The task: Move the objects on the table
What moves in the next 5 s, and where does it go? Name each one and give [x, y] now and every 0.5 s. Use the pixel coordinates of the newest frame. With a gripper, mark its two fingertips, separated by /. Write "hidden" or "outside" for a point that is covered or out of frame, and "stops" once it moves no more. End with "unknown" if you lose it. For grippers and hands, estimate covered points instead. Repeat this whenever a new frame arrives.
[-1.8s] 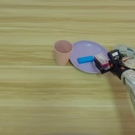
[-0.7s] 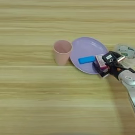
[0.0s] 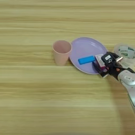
small red and white box: [101, 62] [101, 62] [101, 62] [102, 60] [104, 58] [105, 55] hidden hidden hidden hidden [134, 64]
blue rectangular block: [86, 60] [86, 62] [90, 64] [94, 66] [98, 68] [102, 70] stops
purple plate: [89, 56] [89, 57] [89, 59] [91, 61] [94, 64] [96, 67] stops
black robot gripper: [93, 62]/[107, 52] [93, 63]/[102, 57] [96, 63]/[101, 59] [98, 60]/[102, 57] [100, 58]/[104, 55] [101, 55]/[106, 53] outside outside outside outside outside

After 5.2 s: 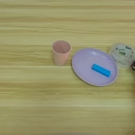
blue rectangular block: [101, 70] [101, 70] [101, 70] [101, 70] [101, 70] [102, 72] [101, 72] [98, 68] [94, 62] [94, 61] [94, 61]
purple plate: [95, 67] [94, 67] [94, 67] [94, 67] [94, 67] [95, 67] [94, 67] [92, 64] [89, 57] [89, 56] [89, 56]
black robot gripper: outside outside outside outside [106, 69]/[122, 56] [103, 89]/[114, 72] [101, 87]/[112, 71] [97, 82]/[108, 66] [92, 76]/[105, 61] [91, 72]/[103, 58] [90, 62]/[103, 50]

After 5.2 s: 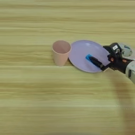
blue rectangular block: [94, 61] [94, 61] [93, 61] [93, 61] [93, 61] [93, 60] [95, 57] [106, 56] [115, 60] [119, 67] [119, 72]
black robot gripper: [89, 57]/[103, 47] [85, 65]/[98, 54] [85, 63]/[99, 53] [85, 64]/[98, 54] [85, 63]/[96, 55] [87, 62]/[94, 56] [90, 58]/[95, 54] [101, 57]/[107, 53] [111, 61]/[117, 58] [114, 68]/[121, 65] [114, 72]/[121, 69]

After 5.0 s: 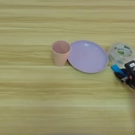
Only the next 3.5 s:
black robot gripper: [114, 72]/[121, 69] [112, 71]/[122, 66] [111, 70]/[126, 61] [110, 64]/[128, 54] [110, 58]/[127, 49] [111, 59]/[126, 49] [112, 60]/[125, 49] [109, 62]/[121, 51]

